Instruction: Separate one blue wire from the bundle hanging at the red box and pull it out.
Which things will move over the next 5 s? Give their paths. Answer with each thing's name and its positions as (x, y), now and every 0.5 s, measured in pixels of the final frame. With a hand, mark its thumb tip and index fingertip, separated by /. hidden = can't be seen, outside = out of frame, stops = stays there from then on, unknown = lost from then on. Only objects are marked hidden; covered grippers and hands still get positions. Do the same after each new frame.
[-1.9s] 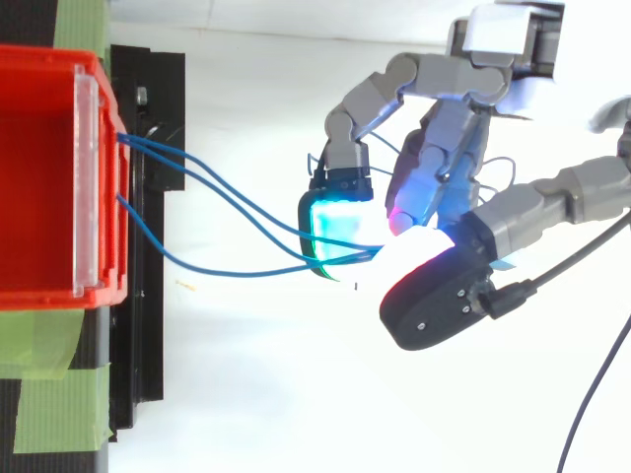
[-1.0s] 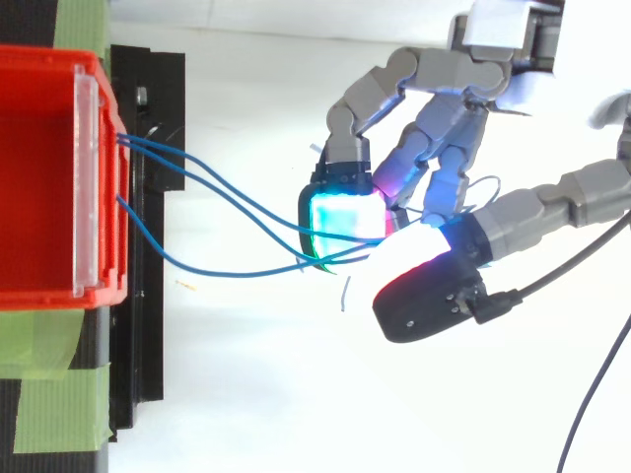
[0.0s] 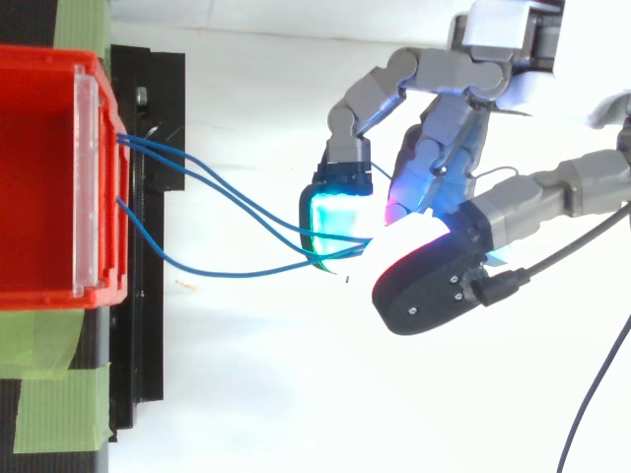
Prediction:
blue wire: (330, 236) (330, 238) (330, 239) (327, 240) (327, 241) (327, 242) (327, 243) (327, 243) (327, 243) (327, 247) (327, 251)
blue wire: (322, 257) (323, 261) (321, 263) (314, 271) (314, 272) (314, 273) (314, 274) (314, 274) (312, 274) (313, 277) (314, 281)
blue wire: (325, 257) (326, 260) (324, 263) (320, 264) (321, 264) (321, 265) (321, 265) (321, 265) (319, 266) (320, 270) (321, 273)
robot hand: (371, 290)/(342, 269) (363, 289)/(343, 273) (365, 294)/(341, 275) (381, 313)/(335, 274) (374, 304)/(336, 275) (367, 295)/(337, 277) (362, 290)/(337, 278) (361, 290)/(337, 279) (381, 317)/(336, 278) (372, 309)/(338, 282) (362, 301)/(340, 286)

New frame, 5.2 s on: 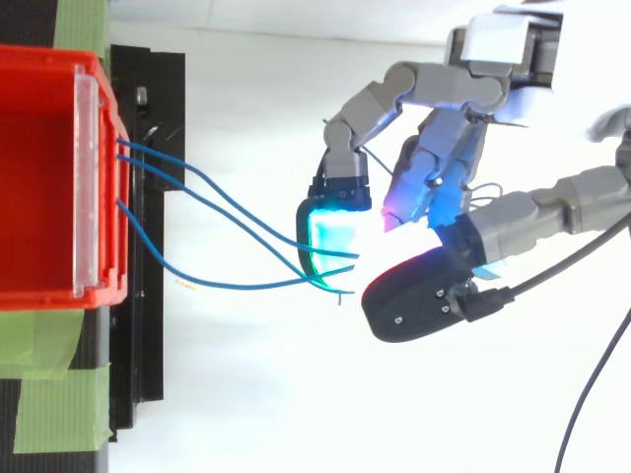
robot hand: (359, 298)/(340, 288) (360, 300)/(339, 288) (383, 327)/(335, 292) (384, 331)/(335, 294) (379, 329)/(336, 297) (371, 320)/(338, 297) (365, 316)/(339, 297) (365, 316)/(338, 298) (367, 318)/(338, 298) (361, 308)/(338, 298) (356, 304)/(339, 298)

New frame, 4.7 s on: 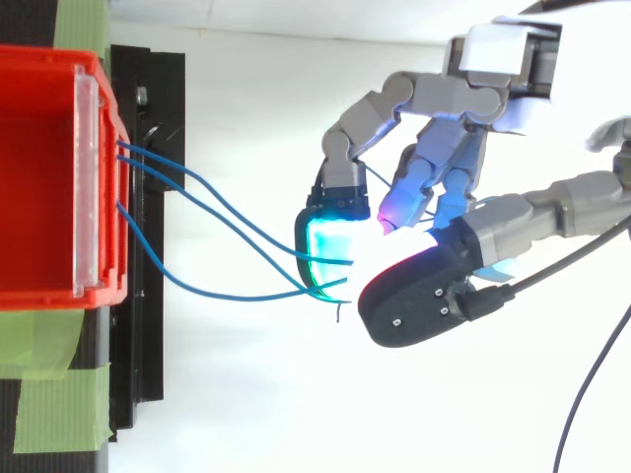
blue wire: (328, 261) (328, 261) (328, 262) (328, 263) (328, 263) (328, 262) (328, 262) (326, 259) (319, 257) (310, 255) (304, 255)
blue wire: (313, 293) (314, 294) (313, 293) (311, 295) (312, 296) (312, 294) (314, 293) (312, 290) (295, 276) (246, 280) (205, 283)
blue wire: (321, 287) (323, 286) (322, 288) (320, 297) (321, 318) (321, 319) (321, 320) (318, 321) (300, 324) (241, 307) (196, 295)
robot hand: (356, 302)/(338, 298) (356, 305)/(340, 298) (360, 313)/(339, 299) (370, 332)/(337, 300) (387, 350)/(337, 301) (373, 326)/(340, 301) (360, 309)/(342, 301) (356, 305)/(346, 300) (355, 306)/(344, 300) (357, 311)/(342, 301) (363, 317)/(346, 304)

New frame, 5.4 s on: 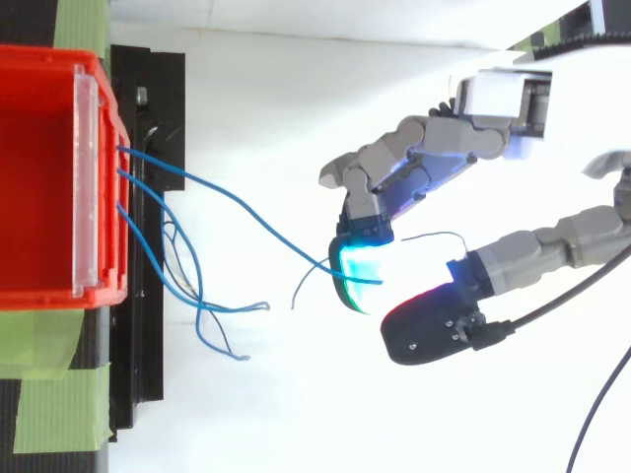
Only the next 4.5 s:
blue wire: (312, 260) (332, 253) (353, 235) (364, 220) (362, 209) (362, 202) (361, 197) stops
robot hand: (378, 324)/(371, 311) (415, 327)/(410, 317) (462, 323)/(451, 319) (491, 328)/(475, 327) (495, 345)/(472, 342) (497, 351)/(471, 348) stops

